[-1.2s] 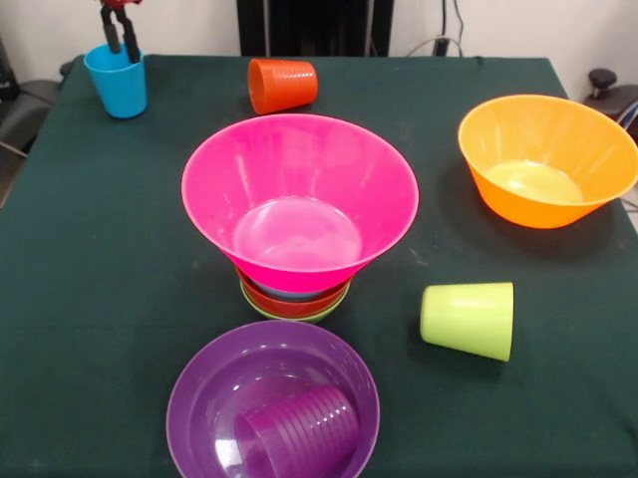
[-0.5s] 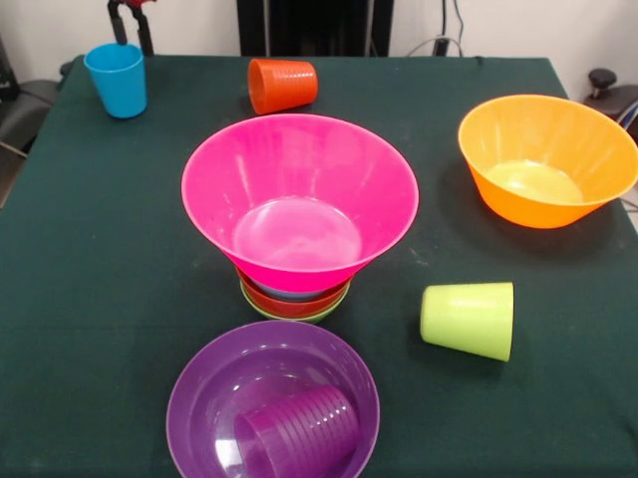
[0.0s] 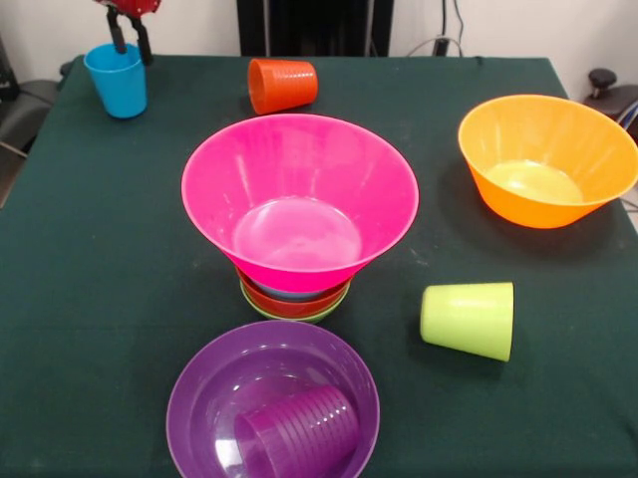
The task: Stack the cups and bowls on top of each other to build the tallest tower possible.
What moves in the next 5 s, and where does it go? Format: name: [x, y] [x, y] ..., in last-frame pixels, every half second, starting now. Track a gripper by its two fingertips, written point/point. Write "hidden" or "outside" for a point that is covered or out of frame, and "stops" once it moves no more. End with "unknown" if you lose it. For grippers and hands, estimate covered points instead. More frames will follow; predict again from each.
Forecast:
blue plastic cup: [118, 81] [122, 78] [129, 72] [128, 70] [123, 72] [112, 76] [107, 75] [107, 74] [107, 73] [105, 69] [103, 61]
robot gripper: [122, 53]/[148, 65] [130, 68]/[158, 80] [138, 76]/[169, 89] [139, 77]/[170, 91] [131, 73]/[160, 87] [111, 63]/[137, 77] [98, 52]/[124, 65] [99, 52]/[125, 65] [103, 51]/[127, 65] [107, 51]/[123, 64] [110, 52]/[119, 60]

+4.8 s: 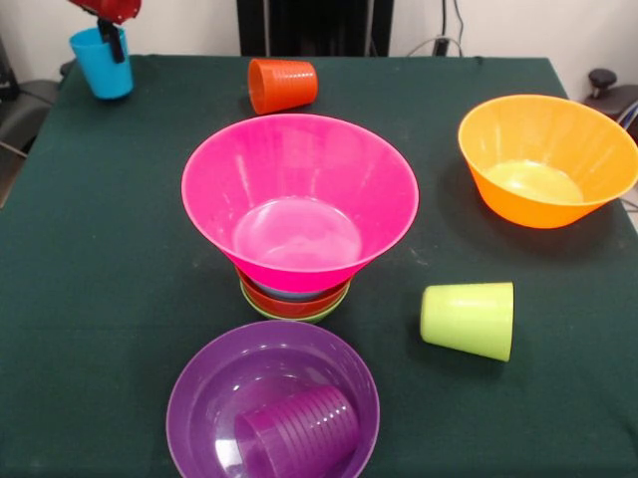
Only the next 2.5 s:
blue plastic cup: [104, 63] [101, 58] [115, 28] [152, 4] [178, 1] [179, 21]
robot gripper: [111, 54]/[120, 62] [109, 49]/[118, 57] [124, 19]/[132, 25] outside outside [188, 41]/[197, 49]

